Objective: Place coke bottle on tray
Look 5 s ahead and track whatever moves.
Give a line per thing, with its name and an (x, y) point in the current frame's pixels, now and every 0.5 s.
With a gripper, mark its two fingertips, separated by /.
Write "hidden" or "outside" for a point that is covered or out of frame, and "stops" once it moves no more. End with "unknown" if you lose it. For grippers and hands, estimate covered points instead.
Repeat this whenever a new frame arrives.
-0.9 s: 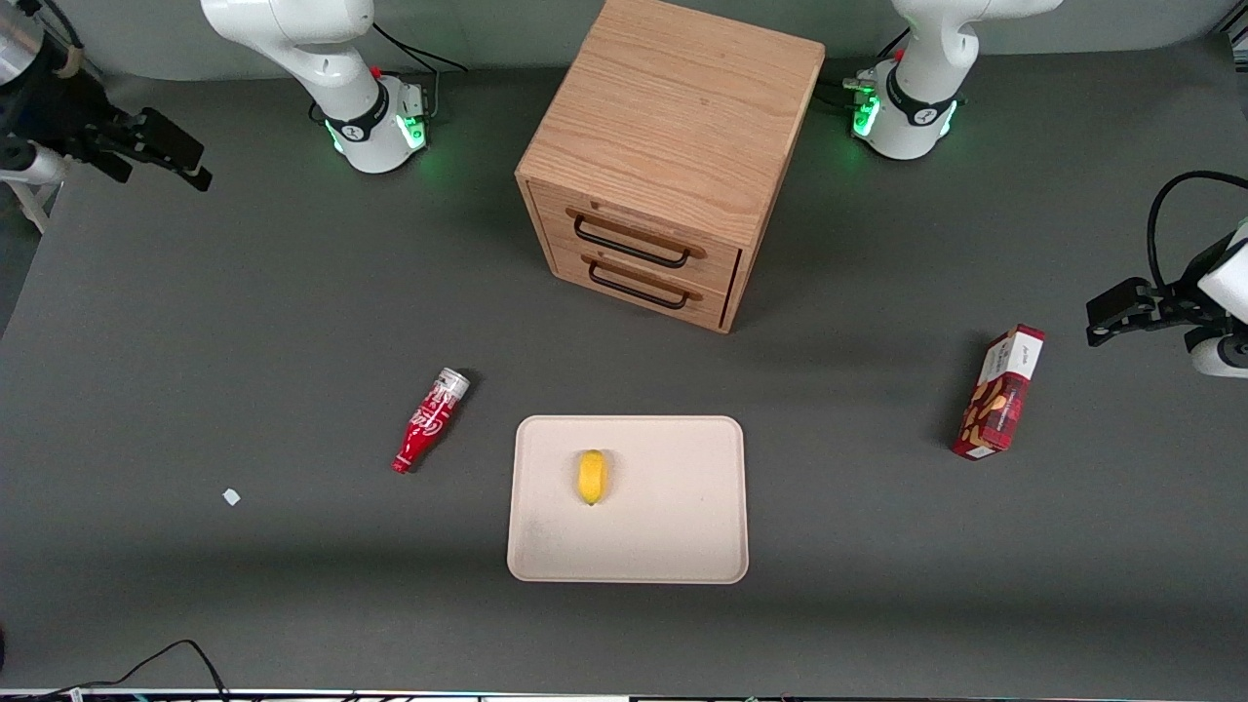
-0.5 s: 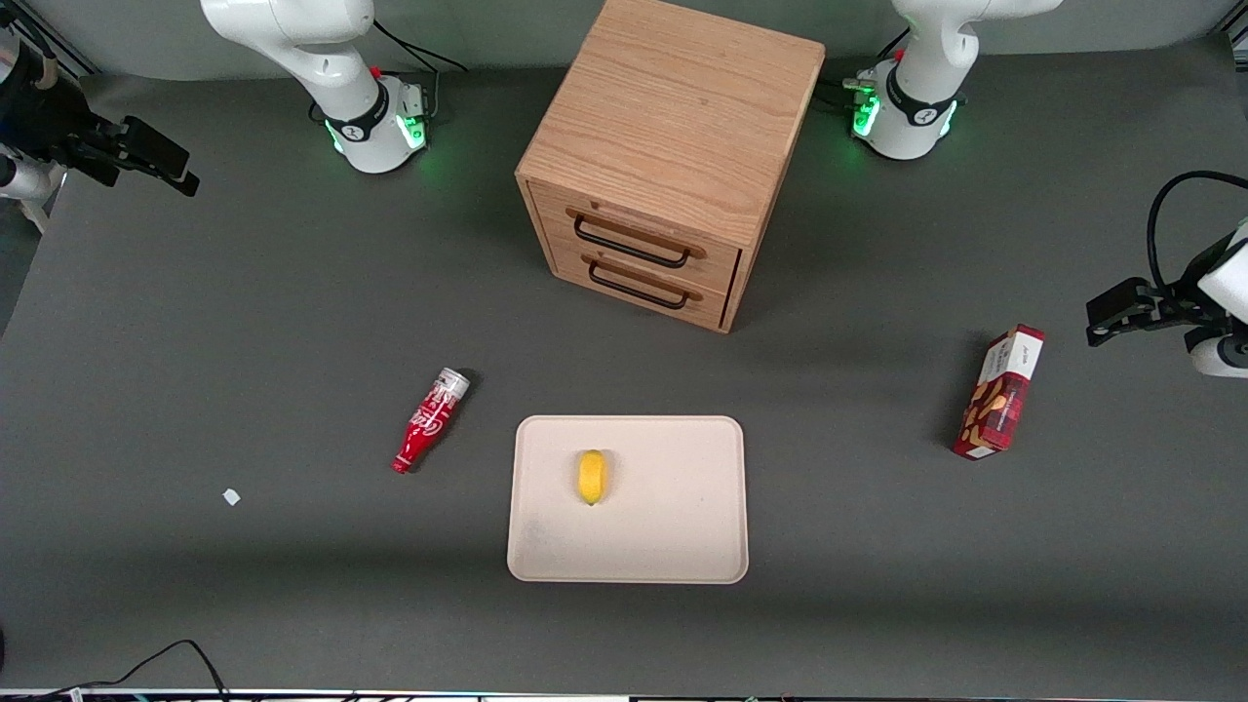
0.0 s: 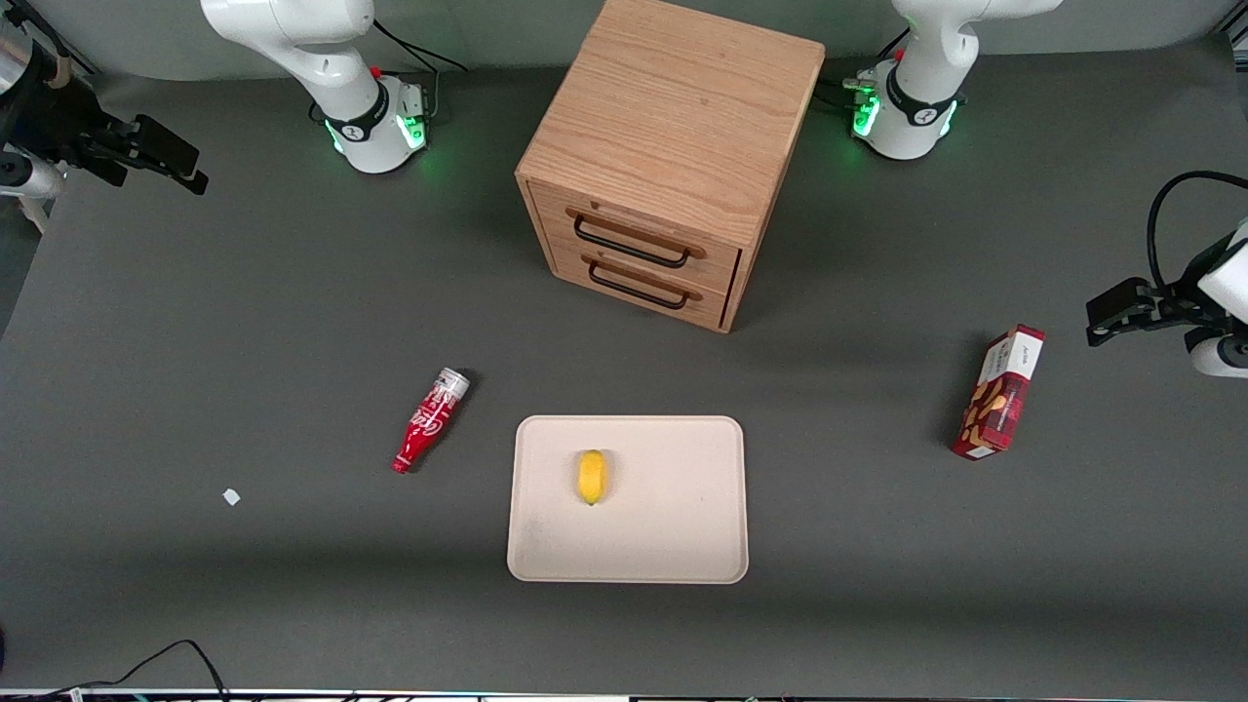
red coke bottle: (431, 417) (431, 417) (431, 417) (431, 417) (431, 417) (422, 416) (400, 413) (416, 408) (454, 402) (514, 435) (535, 470)
gripper: (127, 180)/(202, 187) (119, 184)/(194, 188) (304, 281)/(365, 304) (382, 362)/(428, 389) (409, 389)/(449, 415) (421, 399)/(449, 417) (417, 403)/(441, 417) (332, 361)/(367, 371) (408, 356)/(447, 356) (511, 422)/(545, 423) (525, 455)/(556, 457)

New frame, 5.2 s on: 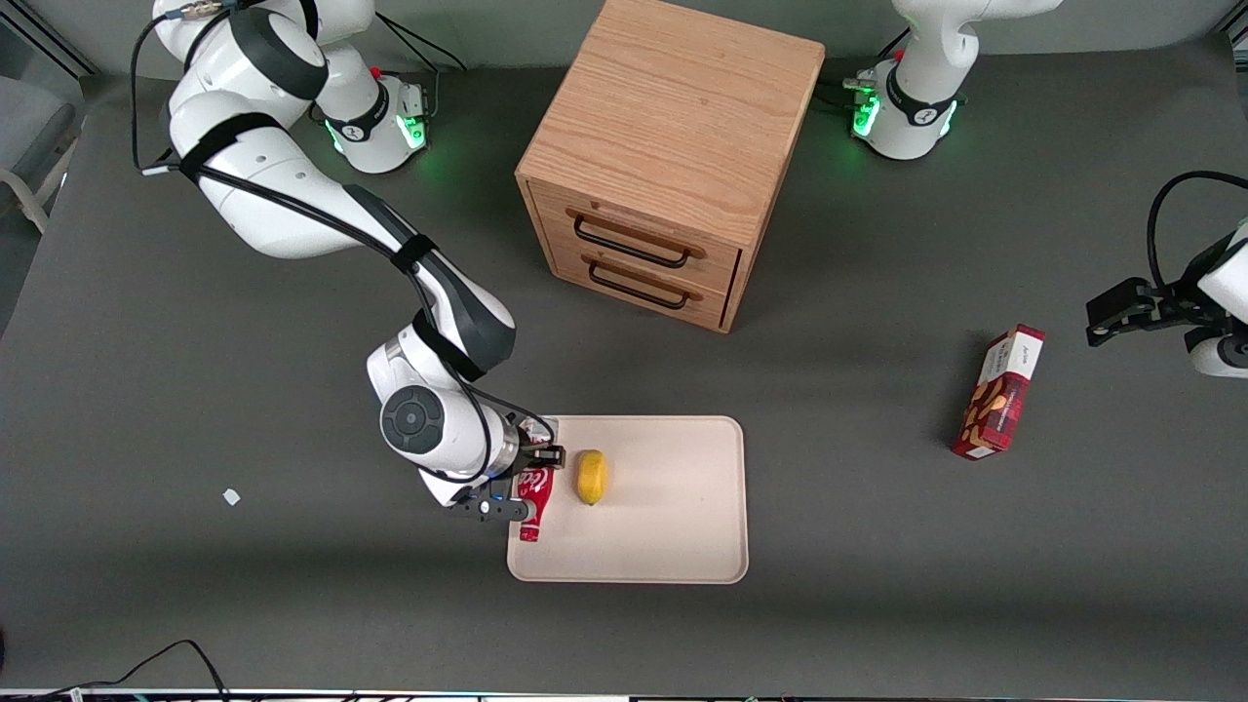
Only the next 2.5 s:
red coke bottle: (536, 478) (535, 486) (547, 484) (558, 484) stops
gripper: (527, 462)/(557, 464) (525, 471)/(556, 474) (513, 473)/(562, 477) (488, 469)/(543, 474) (320, 355)/(397, 363) (114, 196)/(194, 205)

